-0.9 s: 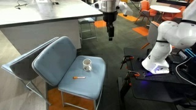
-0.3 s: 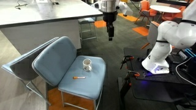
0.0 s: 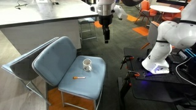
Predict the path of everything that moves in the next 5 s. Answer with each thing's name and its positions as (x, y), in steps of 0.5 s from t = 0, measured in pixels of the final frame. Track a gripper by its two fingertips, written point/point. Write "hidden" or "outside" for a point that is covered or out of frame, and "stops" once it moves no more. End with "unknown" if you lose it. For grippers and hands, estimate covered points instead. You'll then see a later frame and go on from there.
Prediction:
gripper: (104, 35)/(106, 42) (92, 50)/(93, 57) (84, 61)/(84, 68) (79, 67)/(79, 74) (77, 71)/(77, 76) (77, 73)/(77, 78) (77, 75)/(77, 79) (78, 77)/(78, 79) (76, 77)/(76, 77) (77, 76)/(76, 78) (77, 76)/(77, 80)

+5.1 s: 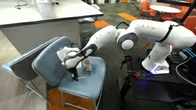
orange and white marker: (79, 78) (79, 79) (73, 74) (71, 69) (74, 65) (80, 62) (85, 62) (86, 60) (85, 61) (86, 63) (87, 63)
gripper: (77, 77)/(77, 81) (78, 79)/(78, 80) (72, 74)/(72, 75) (70, 68)/(70, 69) (72, 66)/(72, 66) (79, 62)/(79, 62) (86, 63)/(87, 63) (85, 60)/(86, 60) (83, 61)/(84, 61) (84, 63)/(85, 64) (84, 60)/(86, 63)

